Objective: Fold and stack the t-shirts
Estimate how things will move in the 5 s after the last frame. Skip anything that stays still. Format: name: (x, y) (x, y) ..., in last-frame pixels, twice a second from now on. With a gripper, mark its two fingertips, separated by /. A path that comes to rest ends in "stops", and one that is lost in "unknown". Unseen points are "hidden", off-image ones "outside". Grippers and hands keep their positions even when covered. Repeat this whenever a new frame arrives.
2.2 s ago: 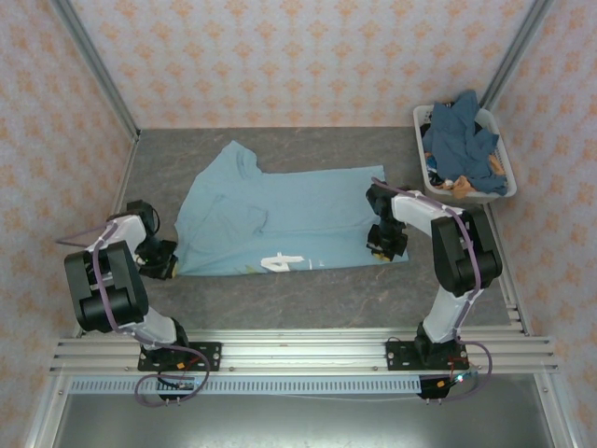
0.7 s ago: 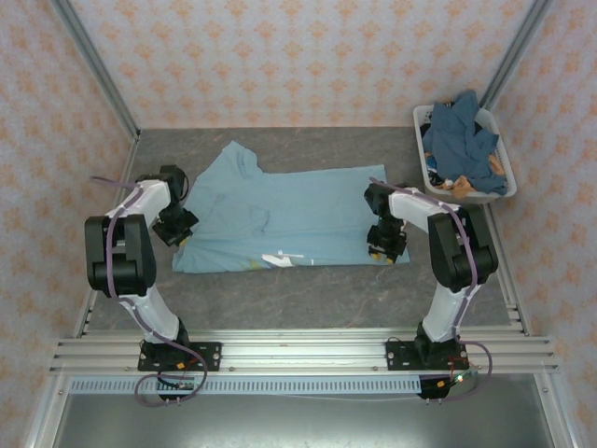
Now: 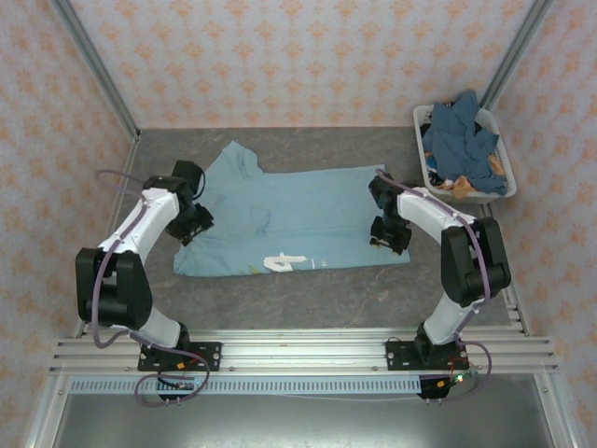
light blue printed t-shirt: (280, 216) (278, 218) (283, 236) stops
robot's left gripper: (191, 240)/(202, 231) (192, 271)/(201, 263) (181, 286)/(192, 276) (199, 207)/(211, 197) (220, 157)/(231, 149) (223, 157)/(236, 149) (230, 162)/(242, 158) (231, 163)/(231, 163) (231, 154)/(231, 154) (231, 159)/(231, 159) (220, 165)/(220, 165)
robot's right gripper: (381, 247)/(393, 251) (381, 251)/(391, 255) (379, 279)/(392, 284) (372, 224)/(387, 232) (372, 187)/(385, 195) (368, 183)/(381, 190) (366, 189)/(379, 197) (377, 186)/(388, 194) (383, 185)/(391, 191) (387, 190)/(387, 191) (389, 185)/(389, 185)

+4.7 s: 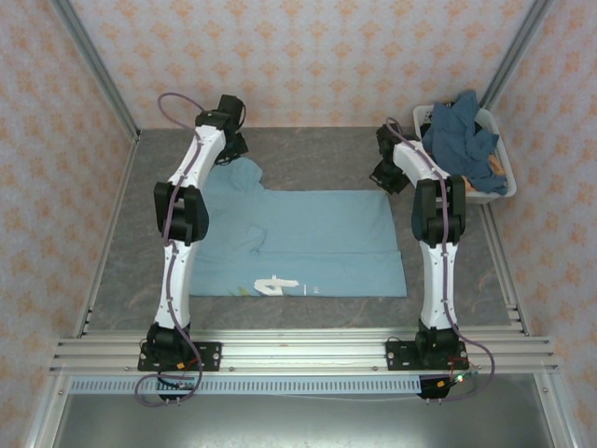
light blue printed t-shirt: (283, 236) (283, 237) (286, 257) (288, 259) (289, 262) stops
robot's left gripper: (229, 157)/(229, 157) (214, 174)/(214, 174) (196, 229)/(196, 229) (188, 247)/(188, 247) (188, 272)/(188, 272) (189, 276)/(189, 276) (189, 279)/(189, 279) (185, 281)/(185, 281) (173, 271)/(183, 266) (186, 266)/(190, 263) (188, 274)/(189, 273)
robot's right gripper: (387, 190)/(387, 190) (391, 189)/(391, 189) (397, 218)/(397, 218) (401, 229)/(401, 229) (404, 239)/(405, 240) (402, 240)/(411, 246) (395, 258)/(400, 262) (395, 258)/(401, 261) (397, 253)/(402, 257) (383, 246)/(389, 248) (383, 243)/(386, 244)

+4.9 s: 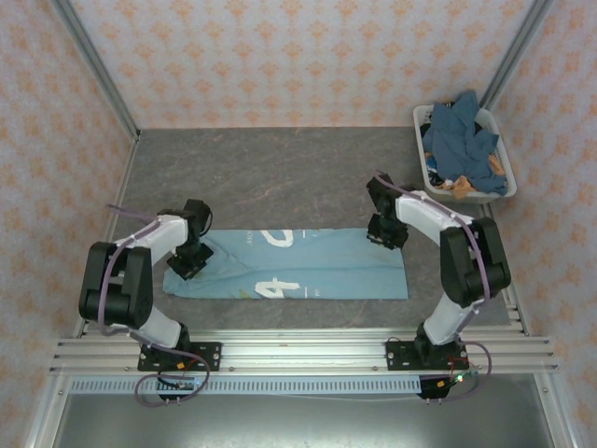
robot's left gripper: (193, 273)/(194, 272) (173, 240)/(184, 228) (176, 231)/(188, 221) (179, 229)/(189, 222) (183, 228)/(183, 228) (174, 238)/(174, 238) (163, 254)/(169, 250) (167, 237)/(172, 233) (175, 259)/(177, 257) (164, 260)/(172, 249) (160, 242)/(167, 230)

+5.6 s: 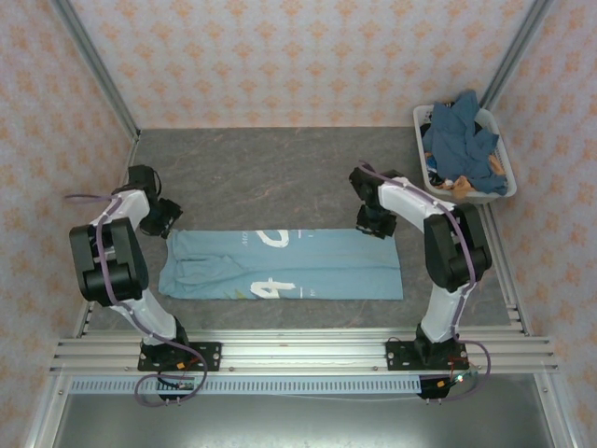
light blue printed t-shirt: (282, 264) (282, 263) (285, 262) (289, 261) (295, 255) (314, 228) (303, 220) stops
robot's left gripper: (169, 230)/(176, 220) (171, 233)/(171, 232) (163, 224)/(170, 214) (217, 258)/(222, 251) (221, 265)/(224, 260) (256, 172)/(260, 167) (279, 150)/(284, 139) (251, 180)/(263, 166) (258, 302)/(274, 292) (266, 304)/(277, 297) (268, 303)/(273, 300)
robot's right gripper: (375, 234)/(378, 235) (372, 242)/(374, 243) (379, 239)/(380, 240) (350, 236)/(354, 237) (357, 237)/(360, 237) (362, 249)/(365, 251) (327, 255)/(331, 258) (357, 242)/(370, 251) (344, 291)/(360, 297) (338, 297)/(351, 302) (341, 300)/(343, 300)

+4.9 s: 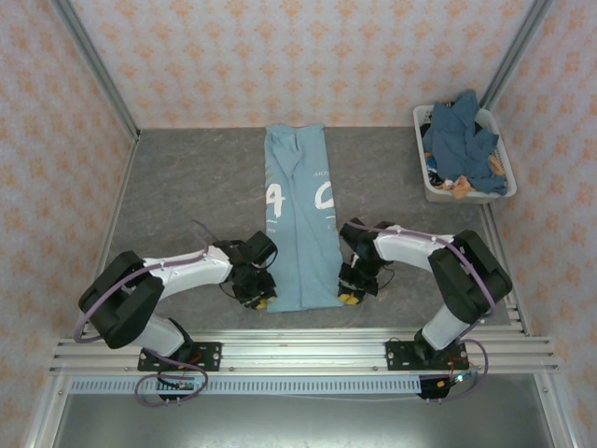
light blue printed t-shirt: (302, 219) (302, 219) (302, 220) (302, 222) (299, 203) (299, 192) (298, 189) (298, 189) (298, 189) (298, 189) (298, 166)
robot's left gripper: (267, 303)/(272, 300) (273, 302)/(282, 297) (277, 303)/(281, 301) (279, 303)/(279, 303) (280, 267)/(280, 267) (275, 211)/(275, 211) (275, 191)/(275, 191) (257, 197)/(270, 183) (260, 249)/(272, 235) (264, 248)/(269, 240) (277, 202)/(277, 202)
robot's right gripper: (343, 300)/(346, 301) (337, 297)/(347, 301) (340, 299)/(346, 301) (340, 301)/(340, 301) (337, 262)/(337, 262) (328, 200)/(328, 200) (326, 185)/(326, 185) (329, 179)/(344, 187) (329, 229)/(345, 240) (325, 229)/(336, 239) (331, 201)/(331, 201)

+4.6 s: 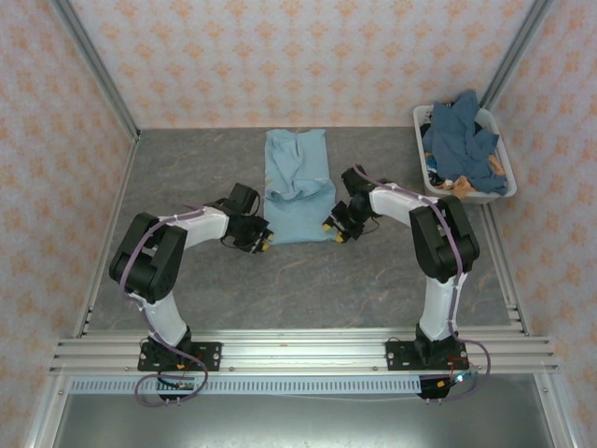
light blue printed t-shirt: (298, 189) (298, 163) (302, 200) (302, 226) (299, 229) (298, 222) (299, 212) (300, 203) stops
robot's left gripper: (268, 243)/(270, 240) (275, 182)/(275, 182) (267, 238)/(267, 238) (266, 280)/(266, 280) (260, 254)/(260, 254) (262, 221)/(262, 221) (263, 187)/(263, 187) (251, 189)/(261, 176) (281, 189)/(286, 183) (276, 195)/(282, 190) (275, 195)/(279, 192)
robot's right gripper: (327, 230)/(334, 237) (332, 183)/(332, 183) (336, 239)/(336, 239) (341, 276)/(341, 276) (338, 256)/(338, 256) (335, 226)/(335, 226) (325, 183)/(325, 183) (327, 159)/(337, 170) (341, 209)/(345, 213) (330, 208)/(336, 215) (332, 216)/(332, 216)

